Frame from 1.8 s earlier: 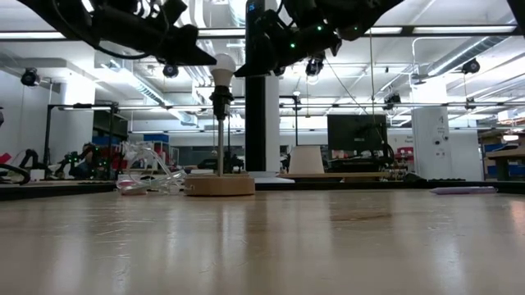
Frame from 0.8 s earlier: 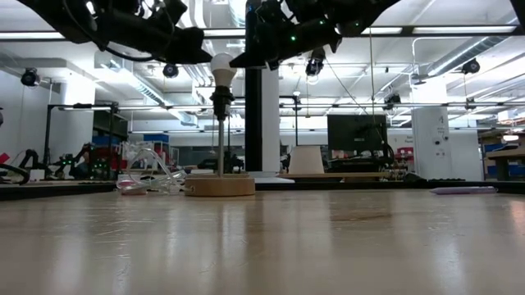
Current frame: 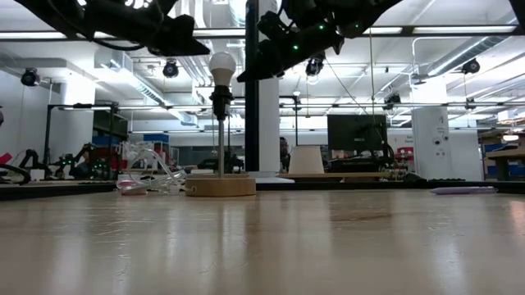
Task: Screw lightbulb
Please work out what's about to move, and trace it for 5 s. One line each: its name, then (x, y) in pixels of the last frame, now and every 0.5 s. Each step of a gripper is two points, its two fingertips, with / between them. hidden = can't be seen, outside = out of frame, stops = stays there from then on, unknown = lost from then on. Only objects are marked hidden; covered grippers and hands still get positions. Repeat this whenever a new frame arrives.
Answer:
robot's left gripper: (209, 52)/(209, 52) (209, 66)/(209, 66) (214, 65)/(214, 65) (205, 58)/(205, 58) (213, 63)/(213, 63) (209, 66)/(209, 66) (217, 68)/(217, 68) (216, 54)/(216, 54) (216, 61)/(216, 61) (215, 56)/(215, 56) (212, 51)/(212, 51)
robot's right gripper: (239, 78)/(239, 78) (234, 67)/(234, 67) (239, 75)/(239, 75) (236, 67)/(236, 67) (238, 70)/(239, 70) (242, 73)/(242, 73) (239, 66)/(239, 66) (244, 77)/(244, 77) (236, 59)/(236, 59) (240, 66)/(240, 66) (242, 68)/(242, 68)

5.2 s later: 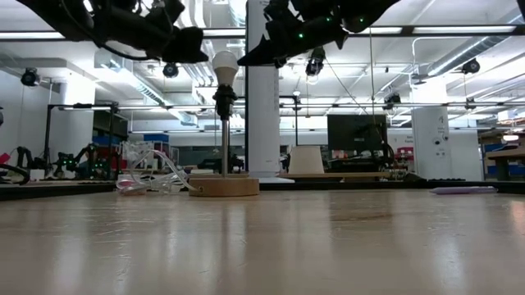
robot's left gripper: (207, 56)/(207, 56) (216, 61)/(216, 61) (216, 55)/(216, 55) (213, 64)/(213, 64) (217, 55)/(217, 55) (213, 64)/(213, 64) (214, 55)/(214, 55) (213, 61)/(213, 61) (219, 55)/(219, 55) (208, 54)/(208, 54) (221, 60)/(221, 60)
robot's right gripper: (239, 61)/(239, 61) (239, 62)/(239, 62) (245, 74)/(245, 74) (239, 66)/(239, 66) (245, 75)/(245, 75) (240, 66)/(240, 66) (245, 73)/(245, 73) (239, 61)/(239, 61) (245, 70)/(245, 70) (241, 63)/(241, 63) (243, 70)/(243, 70)

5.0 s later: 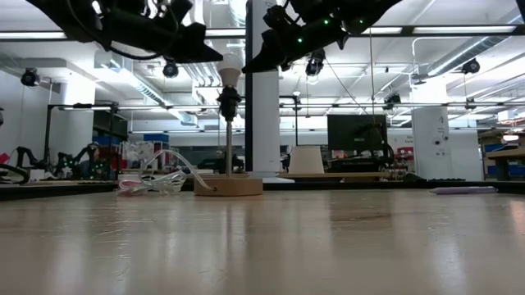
white light bulb: (230, 71) (231, 71) (231, 71) (235, 69) (235, 69) (235, 69) (235, 69) (235, 69) (236, 69) (238, 58) (266, 95)
robot's left gripper: (221, 60)/(221, 60) (212, 58)/(212, 58) (222, 60)/(222, 60) (212, 52)/(212, 52) (207, 69)/(207, 69) (212, 77)/(212, 77) (218, 81)/(218, 81) (221, 77)/(221, 77) (223, 75)/(223, 75) (223, 74)/(223, 74) (215, 62)/(215, 62)
robot's right gripper: (243, 70)/(243, 70) (239, 63)/(239, 63) (243, 70)/(243, 70) (246, 78)/(246, 78) (254, 90)/(254, 90) (257, 91)/(257, 91) (245, 75)/(248, 75) (235, 78)/(238, 80) (228, 80)/(231, 81) (229, 72)/(231, 73) (265, 102)/(266, 101)

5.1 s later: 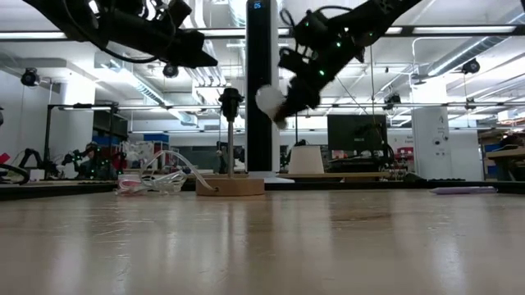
white light bulb: (272, 105) (303, 143) (312, 153) (316, 157) (329, 169) (337, 179) (335, 179) (333, 179) stops
robot's right gripper: (274, 116)/(274, 114) (315, 158)/(312, 155) (322, 165)/(319, 162) (327, 170)/(324, 167) (343, 183)/(342, 181) (349, 190)/(348, 188) (342, 188)/(342, 184) (332, 185)/(335, 180) (320, 180)/(324, 175) (277, 137)/(276, 147) (319, 21)/(300, 45)

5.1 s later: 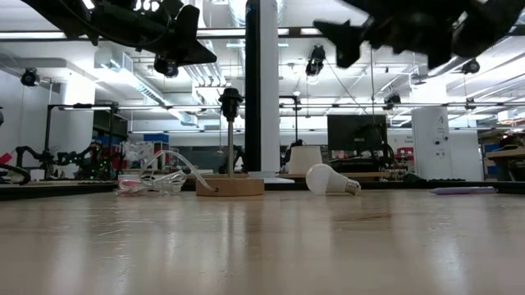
robot's right gripper: (331, 2)/(311, 28) outside outside outside/(386, 0) (464, 37)/(423, 55) (464, 36)/(420, 61) (462, 41)/(421, 64) stops

